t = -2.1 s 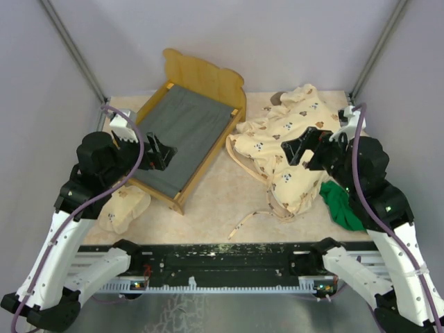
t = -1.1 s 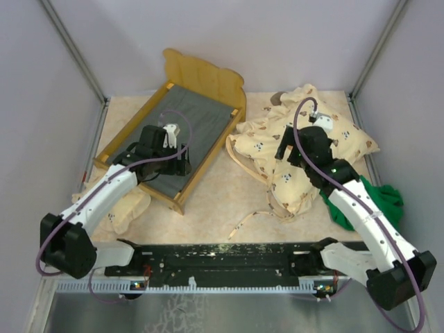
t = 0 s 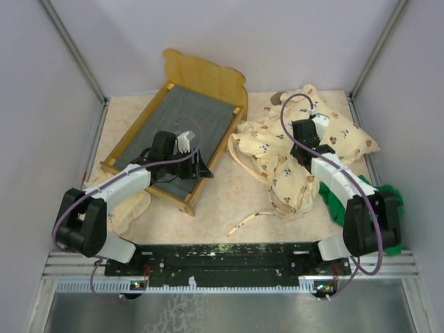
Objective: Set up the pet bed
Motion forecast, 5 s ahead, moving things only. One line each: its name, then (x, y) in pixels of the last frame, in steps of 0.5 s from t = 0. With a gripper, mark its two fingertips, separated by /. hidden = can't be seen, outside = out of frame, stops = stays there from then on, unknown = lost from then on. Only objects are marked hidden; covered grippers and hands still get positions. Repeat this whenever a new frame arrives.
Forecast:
large cream animal-print cushion: (302, 146) (297, 149) (274, 159) (261, 174) (239, 181) (219, 180) (205, 165) (199, 157) (199, 155) (195, 153) (189, 151)
robot's left gripper: (204, 177)/(213, 176) (210, 156)/(220, 157) (185, 138)/(197, 162) (193, 151)/(199, 177) (198, 157)/(198, 157) (190, 116)/(190, 116) (180, 88)/(180, 88) (180, 88)/(180, 88) (181, 88)/(181, 88) (180, 93)/(180, 93) (133, 105)/(133, 105)
robot's right gripper: (302, 150)/(302, 150) (303, 116)/(303, 116) (292, 121)/(292, 121) (275, 128)/(276, 128) (274, 133)/(285, 135) (284, 129)/(301, 125) (259, 126)/(274, 120) (208, 148)/(226, 139) (177, 192)/(195, 167) (188, 168)/(189, 167) (229, 157)/(229, 157)

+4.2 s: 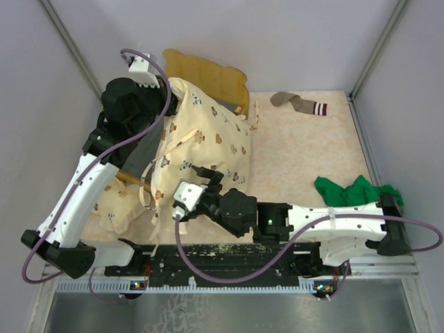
large cream animal-print cushion: (199, 154) (192, 152) (186, 150) (183, 146) (183, 138) (184, 134) (185, 136) (186, 134) (187, 132) (185, 136) (185, 137)
robot's left gripper: (181, 91)/(181, 91) (172, 99)/(172, 99) (104, 114)/(104, 114) (161, 90)/(161, 90) (155, 70)/(155, 70) (130, 74)/(152, 74) (127, 145)/(145, 136) (146, 156)/(151, 152) (135, 133)/(135, 133) (125, 140)/(140, 138) (122, 147)/(140, 141)
robot's right gripper: (177, 192)/(191, 166) (199, 161)/(199, 161) (229, 135)/(229, 134) (232, 101)/(232, 101) (223, 93)/(223, 93) (233, 91)/(248, 95) (243, 131)/(255, 138) (234, 138)/(245, 145) (234, 138)/(244, 146) (232, 141)/(241, 148) (226, 145)/(238, 154)

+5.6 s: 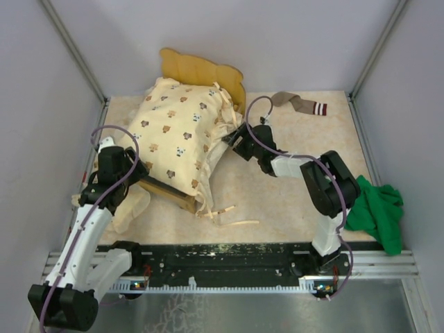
wooden pet bed frame: (181, 130) (186, 132) (194, 135) (228, 138) (236, 139) stops
large cream animal-print cushion: (179, 135) (182, 137) (189, 142) (217, 146) (223, 147) (223, 147) (224, 146) (227, 142) (231, 137) stops
robot's left gripper: (130, 174)/(145, 165) (135, 180)/(148, 171) (147, 180)/(155, 176) (164, 167)/(170, 164) (158, 146)/(170, 142) (182, 182)/(194, 181) (188, 192)/(198, 189) (198, 162)/(198, 162) (200, 152)/(200, 152) (200, 148)/(200, 148) (199, 146)/(199, 146)
robot's right gripper: (223, 139)/(233, 149) (217, 136)/(225, 144) (231, 148)/(238, 154) (255, 168)/(262, 175) (262, 161)/(280, 167) (246, 183)/(260, 180) (222, 204)/(235, 196) (216, 207)/(227, 197) (206, 208)/(216, 197) (201, 210)/(210, 199) (212, 190)/(212, 190)

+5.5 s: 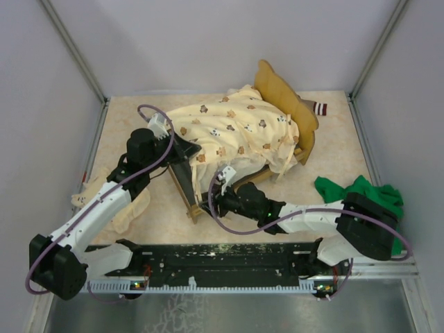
large cream animal-print cushion: (232, 134) (232, 133) (232, 132) (232, 131) (232, 132) (232, 134) (232, 135) (232, 135) (232, 136) (230, 141) (225, 144)
robot's left gripper: (199, 146)/(199, 146) (199, 144)/(199, 144) (198, 142)/(198, 142) (197, 139)/(197, 139) (197, 139)/(197, 139) (197, 147)/(197, 147) (196, 149)/(196, 149) (196, 149)/(196, 149) (197, 152)/(197, 152) (188, 165)/(194, 163) (185, 197)/(193, 196)
robot's right gripper: (199, 204)/(205, 198) (213, 183)/(213, 183) (207, 171)/(207, 171) (203, 172)/(203, 171) (211, 180)/(211, 180) (211, 196)/(217, 191) (221, 208)/(228, 205) (210, 206)/(213, 206) (219, 213)/(219, 213) (220, 237)/(220, 237) (205, 230)/(205, 230)

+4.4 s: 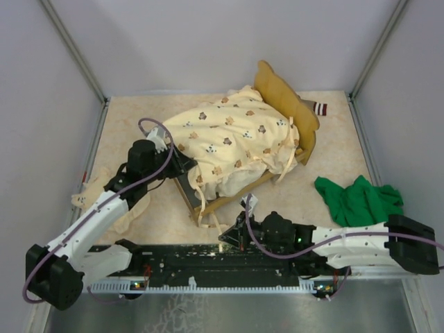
robot's left gripper: (190, 163)/(195, 161) (184, 191)/(192, 190) (190, 216)/(195, 216) (195, 222)/(199, 221) (198, 222)/(200, 222) (196, 214)/(196, 214) (193, 209)/(193, 209) (191, 207)/(191, 207) (189, 207)/(189, 207) (187, 207)/(187, 207) (189, 213)/(189, 213)
robot's right gripper: (219, 237)/(219, 237) (208, 232)/(208, 232) (199, 219)/(200, 219) (203, 212)/(203, 212) (201, 211)/(201, 211) (206, 215)/(209, 217) (221, 225)/(225, 229) (219, 218)/(223, 223) (214, 217)/(218, 222) (217, 222)/(217, 222) (240, 215)/(240, 215)

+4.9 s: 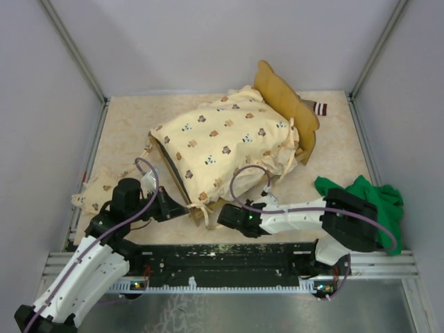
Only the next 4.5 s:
robot's left gripper: (188, 211)/(188, 211) (189, 226)/(189, 226) (190, 238)/(190, 238) (189, 242)/(189, 242) (188, 241)/(188, 241) (180, 230)/(186, 229) (186, 214)/(192, 213) (190, 215)/(194, 214) (194, 213)/(194, 213) (193, 208)/(193, 208)
robot's right gripper: (237, 217)/(237, 217) (236, 208)/(236, 208) (217, 206)/(217, 206) (211, 210)/(211, 210) (206, 208)/(206, 208) (199, 210)/(199, 210) (199, 211)/(199, 211) (198, 210)/(198, 210) (197, 210)/(197, 210) (200, 225)/(204, 218)

